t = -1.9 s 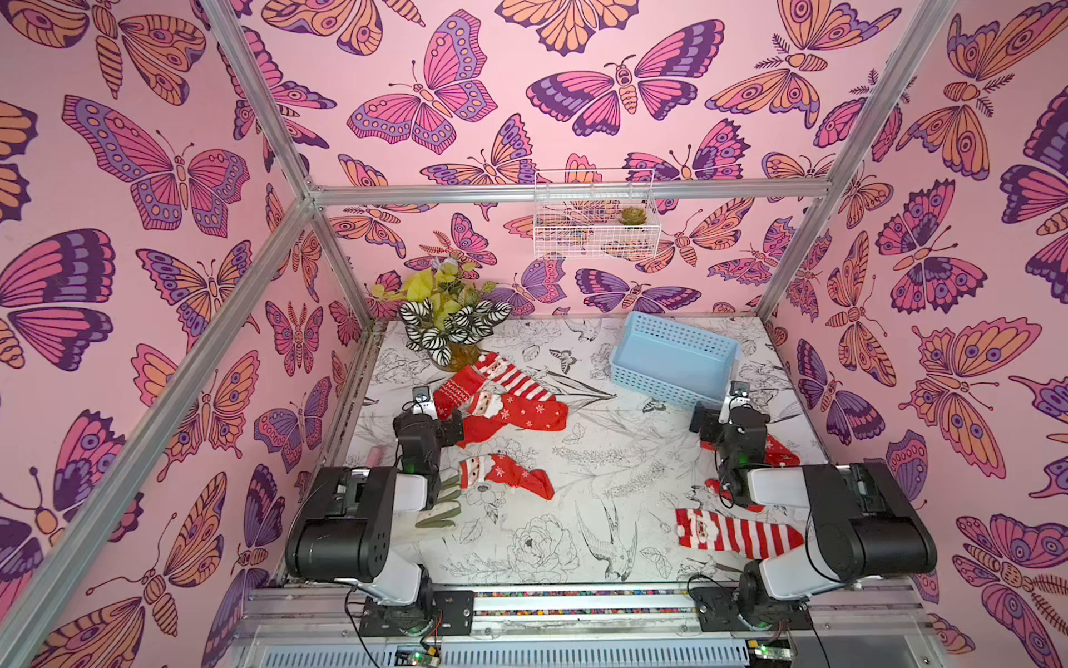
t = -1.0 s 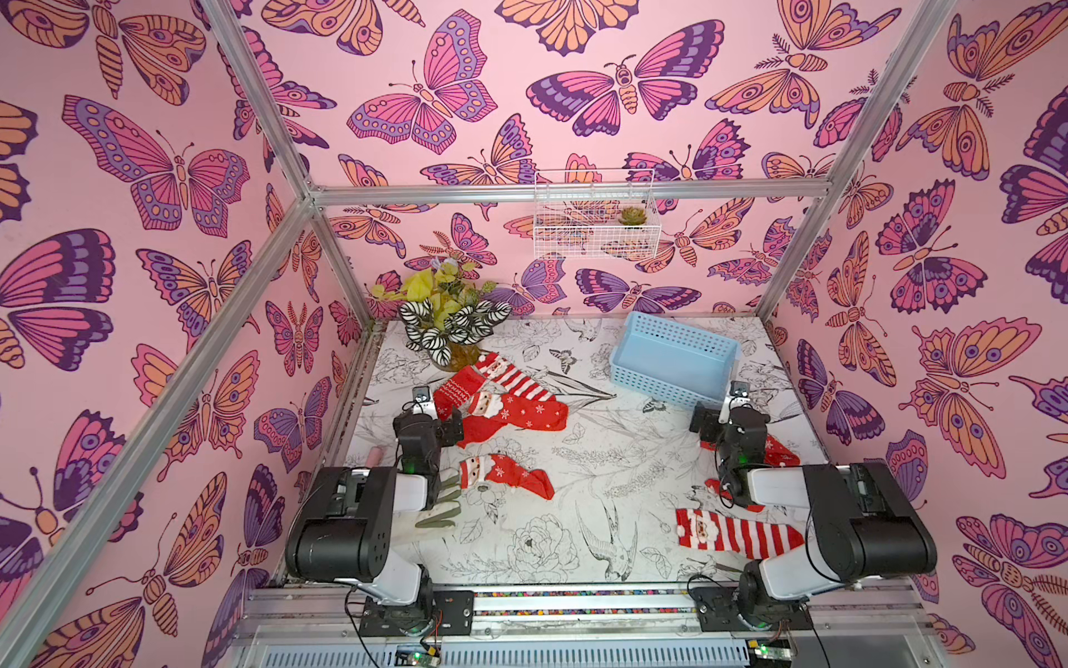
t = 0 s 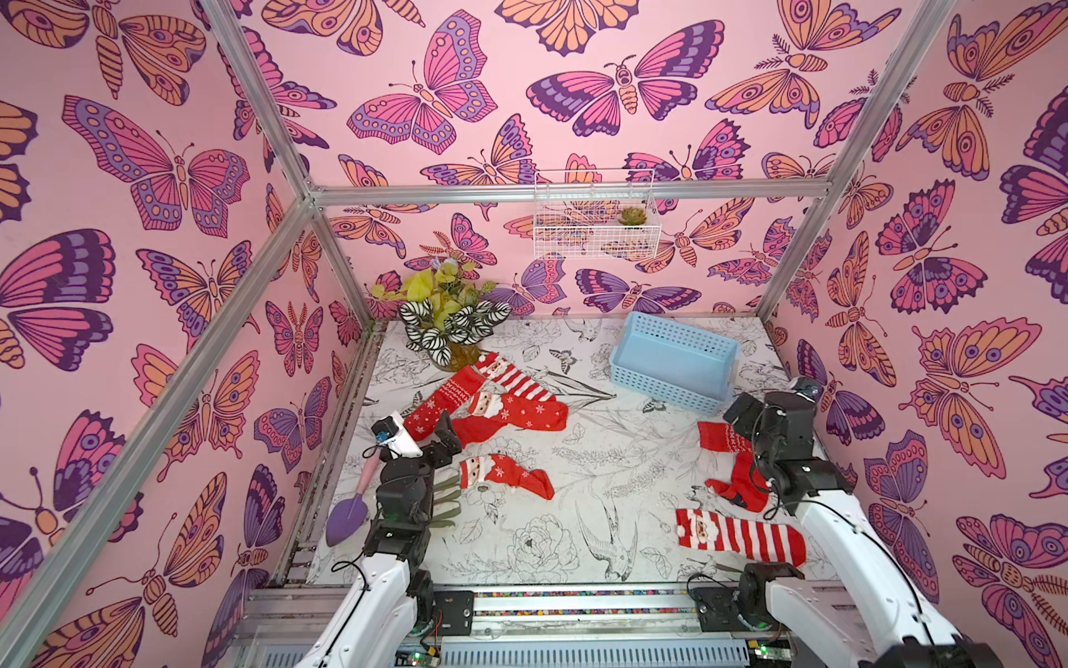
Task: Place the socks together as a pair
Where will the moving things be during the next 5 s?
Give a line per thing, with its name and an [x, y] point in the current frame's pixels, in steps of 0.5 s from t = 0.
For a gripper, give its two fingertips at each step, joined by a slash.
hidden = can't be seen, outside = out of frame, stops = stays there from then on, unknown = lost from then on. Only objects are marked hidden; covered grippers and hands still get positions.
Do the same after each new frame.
light blue plastic basket: [674, 361] [674, 361] [674, 361] [674, 361] [673, 362] [671, 364] [661, 370] [631, 388] [604, 401] stops
robot's left gripper: [407, 427]/[445, 412] [493, 456]/[522, 447] [519, 467]/[548, 463] [515, 464]/[544, 461] [513, 466]/[542, 462] [510, 464]/[539, 460] [510, 465]/[539, 460] [506, 466]/[534, 461] [496, 471]/[523, 465] [491, 479]/[519, 472] [487, 484]/[514, 473]
robot's right gripper: [740, 398]/[780, 423] [668, 365]/[688, 376] [613, 344]/[624, 350] [619, 334]/[628, 343] [619, 328]/[626, 336] [617, 332]/[621, 337] [606, 337]/[609, 342] [571, 368]/[574, 372] [540, 392]/[544, 395] [547, 379]/[562, 384] [570, 459]/[579, 459]

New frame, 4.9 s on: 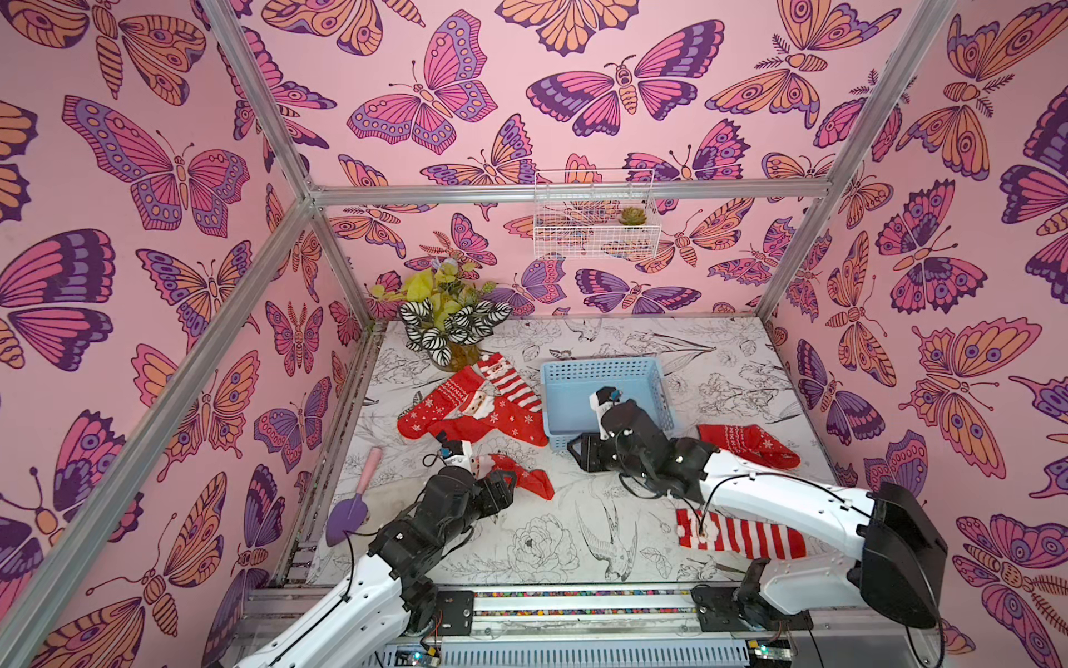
red Santa snowflake sock: [506, 474] [506, 474] [506, 474] [506, 474] [517, 476] [600, 468] [539, 491] [602, 503] [602, 503] [600, 504] [586, 502]
robot's left gripper: [487, 484]/[514, 474] [489, 490]/[514, 479] [490, 495]/[512, 485] [492, 499]/[512, 489] [494, 496]/[515, 487] [492, 491]/[517, 482] [480, 491]/[504, 481] [475, 495]/[500, 484] [474, 488]/[501, 477] [453, 462]/[487, 449] [444, 460]/[476, 445]
robot's right gripper: [568, 444]/[580, 444] [559, 485]/[566, 486] [547, 486]/[555, 488] [548, 488]/[555, 490] [555, 473]/[555, 473] [597, 448]/[597, 448] [569, 462]/[570, 462] [660, 488]/[681, 492] [632, 481]/[651, 481] [579, 498]/[585, 498] [550, 500]/[555, 500]

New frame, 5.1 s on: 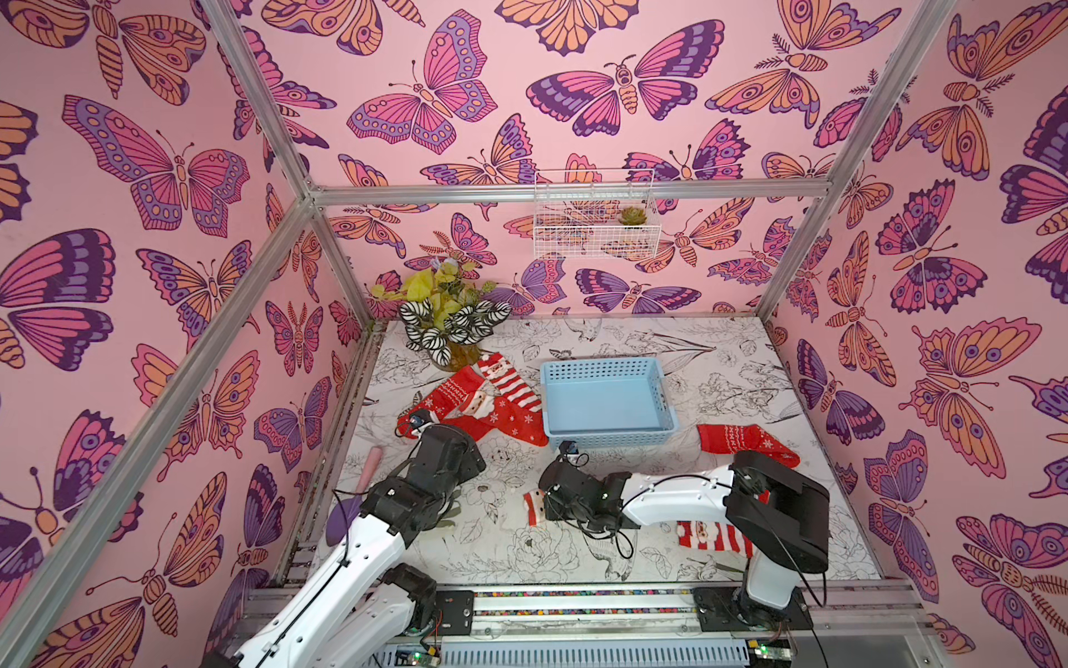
robot's left gripper: [443, 461]/[475, 445] [448, 460]/[478, 446] [465, 443]/[494, 432] [477, 422]/[504, 417] [461, 422]/[486, 414] [466, 416]/[484, 406] [468, 413]/[484, 403] [467, 417]/[478, 409] [471, 411]/[473, 409] [474, 399]/[475, 399] [479, 377]/[480, 376]
robot's right gripper: [549, 498]/[555, 497] [541, 485]/[547, 485] [590, 453]/[601, 450] [621, 457]/[633, 453] stops

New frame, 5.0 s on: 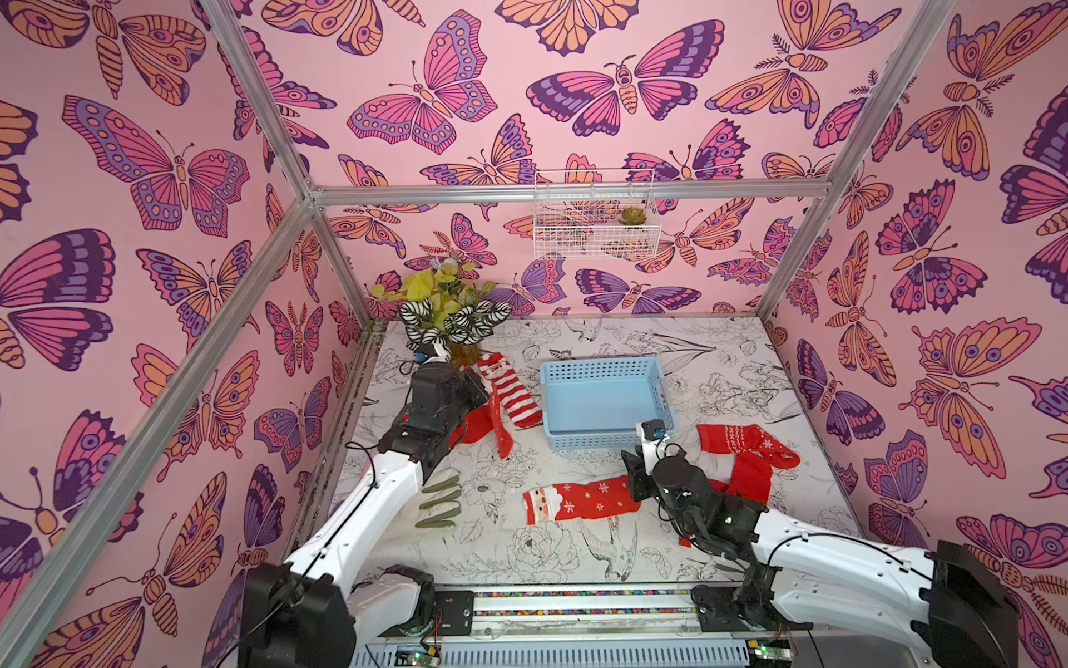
red Santa snowflake sock: [491, 414] [512, 409] [584, 445] [566, 476] [544, 484] [548, 486] stops
robot's left gripper: [479, 377]/[480, 376] [502, 386]/[503, 386] [582, 428]/[583, 428] [534, 462]/[535, 462] [485, 480]/[501, 469] [457, 479]/[491, 462] [464, 487]/[487, 475] [472, 482]/[493, 472] [476, 482]/[493, 473] [488, 477]/[489, 476] [504, 477]/[505, 476]
robot's right gripper: [622, 452]/[635, 447] [630, 445]/[643, 441] [672, 441]/[686, 440] [660, 462]/[673, 463] [605, 481]/[618, 481] [587, 487]/[599, 488] [581, 478]/[592, 479] [583, 480]/[595, 482] [581, 479]/[590, 480] [582, 479]/[583, 479] [599, 470]/[599, 471]

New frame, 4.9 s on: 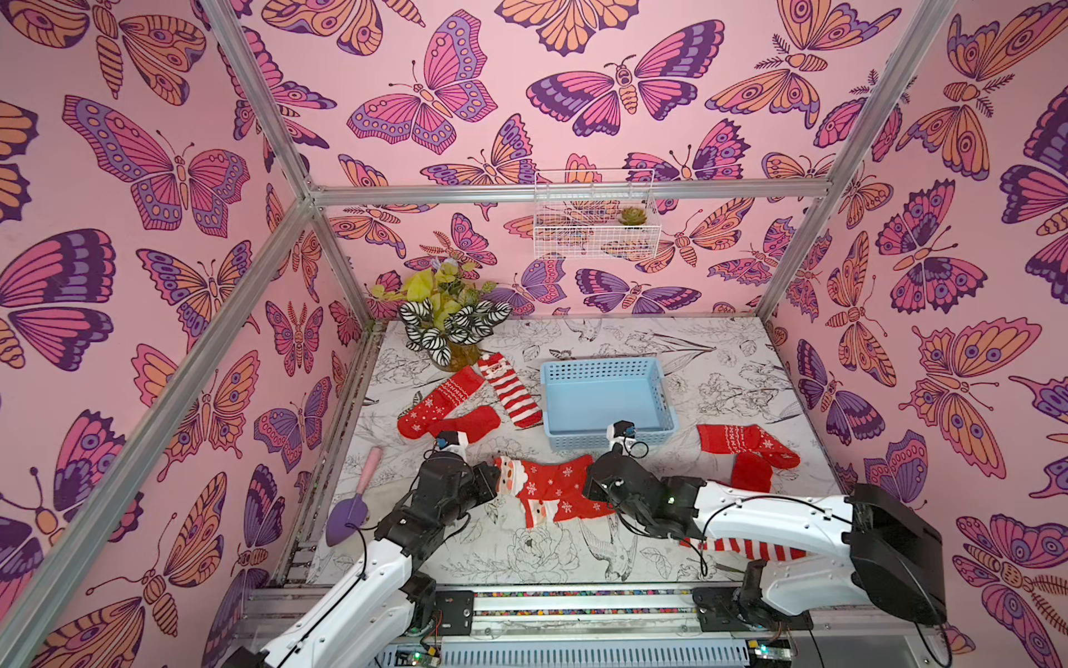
red Santa snowflake sock: [551, 479] [573, 488] [584, 493] [580, 494] [577, 496] [577, 496] [579, 497] stops
robot's left gripper: [497, 471]/[498, 470] [529, 503]/[530, 503] [524, 500]/[525, 500] [519, 504]/[519, 503] [518, 506]/[519, 506] [521, 503]/[522, 503] [522, 504]/[523, 504] [515, 503]/[535, 500] [515, 513]/[537, 510] [522, 511]/[543, 507] [530, 506]/[549, 502]
robot's right gripper: [588, 467]/[589, 467] [635, 476]/[636, 476] [634, 478]/[635, 478] [626, 477]/[626, 477] [626, 478]/[626, 478] [627, 477]/[628, 477] [630, 480]/[631, 480] [634, 486]/[638, 486] [635, 483]/[653, 487] [634, 485]/[650, 490] [634, 484]/[636, 485]

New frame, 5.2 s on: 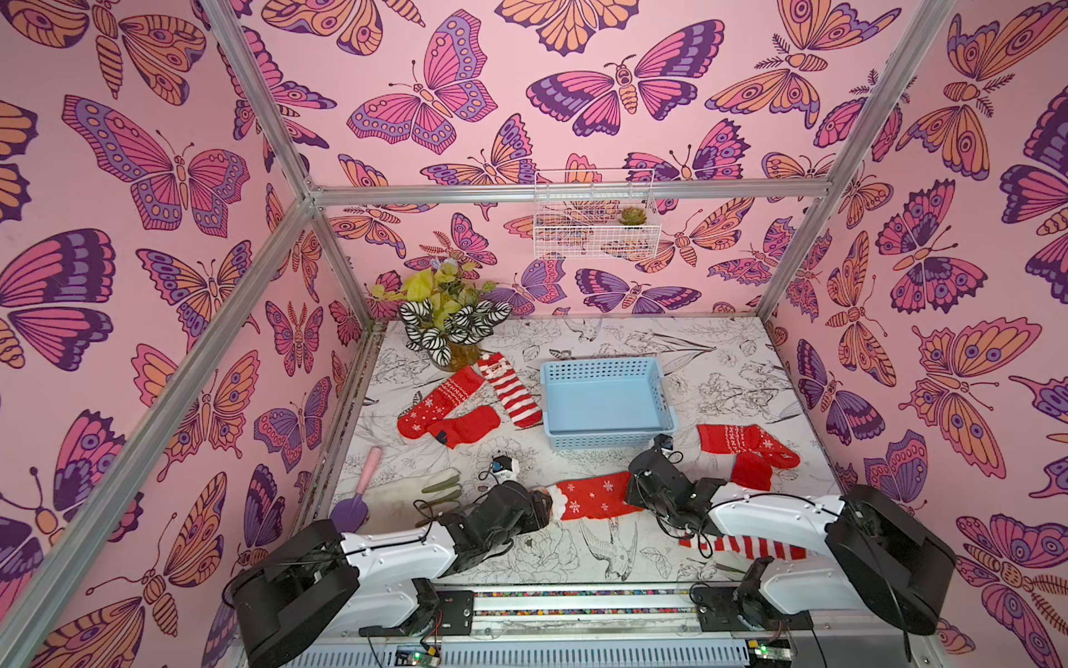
red Santa snowflake sock: [584, 499] [588, 500] [597, 481] [607, 433] [610, 418] stops
red Santa snowflake sock: [587, 496] [590, 497] [597, 478] [607, 429] [610, 415] stops
robot's left gripper: [529, 506]/[551, 500] [534, 506]/[544, 503] [545, 492]/[547, 492] [557, 415]/[559, 415] [568, 392]/[570, 392] [554, 389]/[590, 394] [546, 394]/[584, 400] [519, 457]/[554, 458] [509, 498]/[542, 494] [493, 490]/[528, 481] [474, 484]/[508, 469]
robot's right gripper: [634, 484]/[635, 485] [636, 486]/[637, 486] [640, 470]/[641, 470] [670, 396]/[671, 396] [662, 383]/[663, 384] [646, 377]/[670, 383] [679, 401]/[702, 407] [657, 487]/[676, 488] [664, 518]/[678, 520] [673, 524]/[693, 527] [673, 526]/[691, 528]

